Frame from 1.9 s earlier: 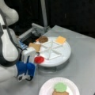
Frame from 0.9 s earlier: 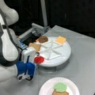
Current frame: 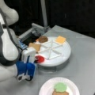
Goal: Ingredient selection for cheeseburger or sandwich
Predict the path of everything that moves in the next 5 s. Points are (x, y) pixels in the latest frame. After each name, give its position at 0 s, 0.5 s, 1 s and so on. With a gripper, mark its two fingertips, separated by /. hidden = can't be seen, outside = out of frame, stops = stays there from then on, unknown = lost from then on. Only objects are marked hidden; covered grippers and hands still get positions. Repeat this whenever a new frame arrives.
red tomato slice: (39, 59) (39, 59) (38, 59) (37, 60) (39, 59) (49, 67) (54, 78) (56, 83) (56, 86) (56, 88) (57, 90)
gripper: (38, 60)/(38, 59) (37, 60)/(37, 59) (36, 59)/(36, 58) (35, 61)/(35, 60) (36, 60)/(36, 59) (46, 65)/(47, 64) (53, 78)/(53, 77) (53, 83)/(54, 82) (54, 87)/(54, 86) (54, 88)/(55, 87) (56, 90)/(57, 88)

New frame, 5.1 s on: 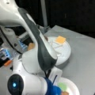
red tomato slice: (58, 90) (58, 90) (58, 91) (58, 91) (58, 91) (59, 90) (61, 87) (62, 86) stops
gripper: (56, 90)/(57, 89) (57, 91)/(57, 90) (57, 92)/(57, 91) (57, 92)/(57, 91) (57, 93)/(57, 91) (57, 93)/(58, 91) outside/(59, 86) outside/(59, 84) (52, 93)/(58, 79) (53, 87)/(60, 73) (55, 69)/(63, 57)

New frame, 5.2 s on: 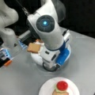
gripper: (57, 62)/(65, 51) (55, 48)/(64, 39) (51, 46)/(60, 39) (50, 46)/(58, 40) (48, 48)/(56, 41) (45, 48)/(53, 41) (44, 49)/(52, 43) (44, 50)/(51, 44) (46, 51)/(53, 45) (47, 53)/(54, 46) (46, 53)/(54, 46)

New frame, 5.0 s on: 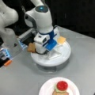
tan bread slice: (34, 48) (33, 48) (33, 50) (34, 52) (35, 55) (36, 57) (38, 59) (40, 60) stops
brown burger patty: hidden hidden (40, 41) (38, 43) (36, 45) (34, 47) (33, 49) (33, 50) stops
yellow cheese slice: (61, 40) (60, 40) (58, 39) (55, 39) hidden hidden hidden (45, 40) stops
gripper: (46, 53)/(54, 46) (47, 54)/(53, 46) (47, 54)/(52, 46) (49, 55)/(51, 46) (51, 55)/(51, 47) (53, 55)/(50, 47) (54, 54)/(49, 47) (55, 54)/(49, 47) (55, 54)/(49, 47) (54, 54)/(49, 47) (54, 54)/(49, 47)

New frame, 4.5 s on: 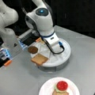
gripper: (54, 54)/(49, 47) (54, 54)/(49, 47) (54, 54)/(48, 47) (53, 53)/(48, 45) (54, 52)/(49, 44) (54, 49)/(50, 40) (52, 46)/(51, 37) (49, 43)/(54, 35) (45, 44)/(53, 35) (39, 46)/(48, 37) (33, 52)/(42, 41)

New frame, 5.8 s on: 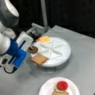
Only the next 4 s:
gripper: (23, 61)/(32, 50) (24, 67)/(31, 56) (29, 68)/(33, 56) (30, 68)/(34, 56) (31, 66)/(33, 55) (34, 65)/(35, 55) (36, 65)/(37, 54) (37, 64)/(38, 54) (37, 64)/(38, 55)

